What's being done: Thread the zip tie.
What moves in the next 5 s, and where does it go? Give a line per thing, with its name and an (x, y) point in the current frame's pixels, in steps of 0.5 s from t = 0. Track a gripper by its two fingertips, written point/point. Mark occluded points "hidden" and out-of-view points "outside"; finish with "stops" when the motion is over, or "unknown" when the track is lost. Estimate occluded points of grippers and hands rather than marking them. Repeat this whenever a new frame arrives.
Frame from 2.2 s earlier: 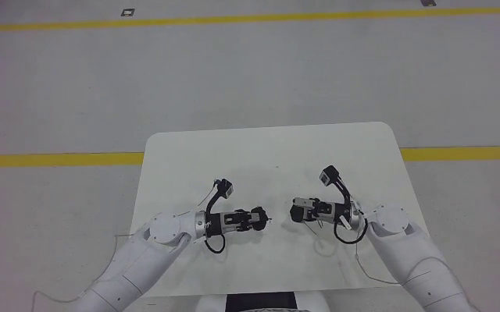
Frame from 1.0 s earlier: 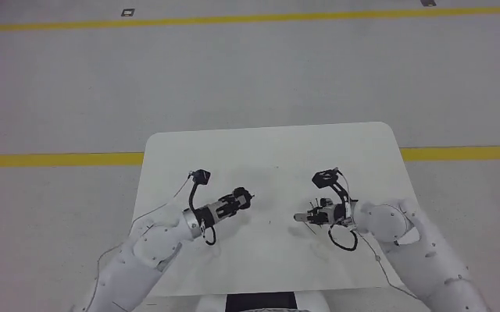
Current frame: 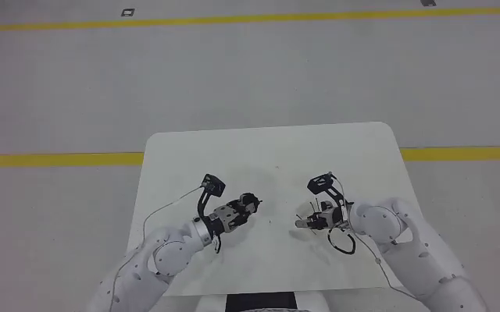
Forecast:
right gripper: (295, 224)/(322, 205) (295, 224)/(322, 205) (296, 224)/(322, 205) (302, 222)/(321, 208) (308, 219)/(319, 210) (311, 218)/(318, 211) (312, 218)/(318, 211) (313, 216)/(317, 212) stops

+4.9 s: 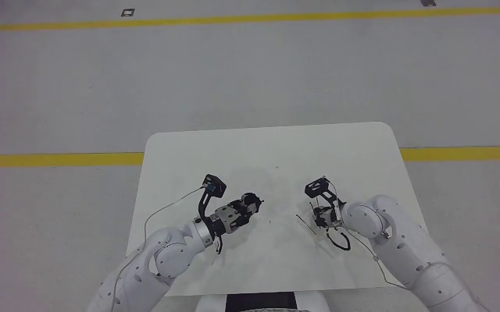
black zip tie: (316, 214) (316, 212) (315, 207) (304, 198) (293, 193) (284, 193) (280, 193) (278, 192) (278, 183) (270, 182) (270, 181)
black zip tie: (251, 205) (251, 205) (251, 205) (251, 205) (251, 205) (250, 202) (249, 197) (247, 193) stops
left gripper: (259, 201)/(260, 203) (259, 201)/(260, 203) (259, 201)/(260, 203) (259, 201)/(260, 203) (259, 201)/(260, 203) (259, 198)/(260, 199) (257, 191)/(258, 193) (255, 187)/(255, 189) stops
right gripper: (314, 214)/(316, 212) (315, 211)/(316, 210) (312, 207)/(314, 205) (301, 198)/(303, 196) (290, 193)/(292, 191) (280, 194)/(283, 191) (276, 194)/(278, 191) (274, 193)/(276, 190) (273, 183)/(276, 181) (266, 182)/(268, 179) (264, 182)/(266, 179)

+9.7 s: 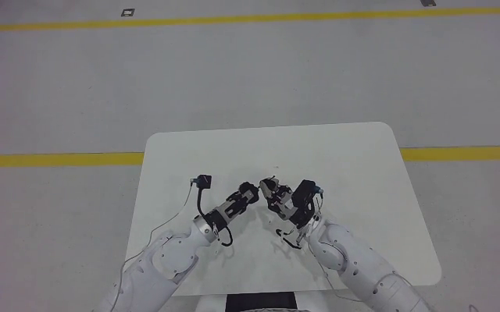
black zip tie: (265, 183) (265, 183) (266, 184) (267, 186) (265, 183) (260, 177) (260, 177) (260, 177) (258, 174) stops
right gripper: (260, 183)/(262, 180) (260, 185)/(265, 179) (264, 193)/(287, 174) (269, 199)/(302, 171) (267, 202)/(301, 172) (262, 201)/(295, 171) (254, 203)/(288, 171) (257, 202)/(291, 171) (259, 198)/(295, 168) (259, 195)/(289, 170) (258, 192)/(279, 172)

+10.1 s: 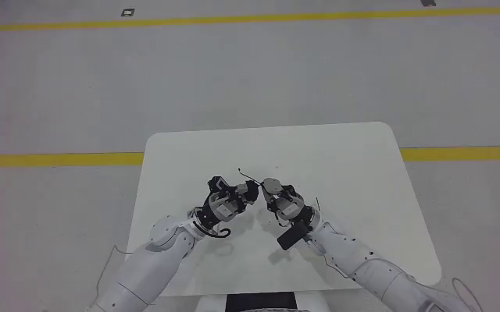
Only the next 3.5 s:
black zip tie: (250, 178) (256, 178) (263, 182) (269, 187) (272, 188) (273, 189) stops
right gripper: (261, 184)/(263, 181) (263, 184)/(264, 182) (266, 185)/(267, 183) (269, 186)/(270, 183) (274, 187)/(281, 182) (284, 190)/(306, 178) (295, 193)/(332, 175) (301, 194)/(347, 172)

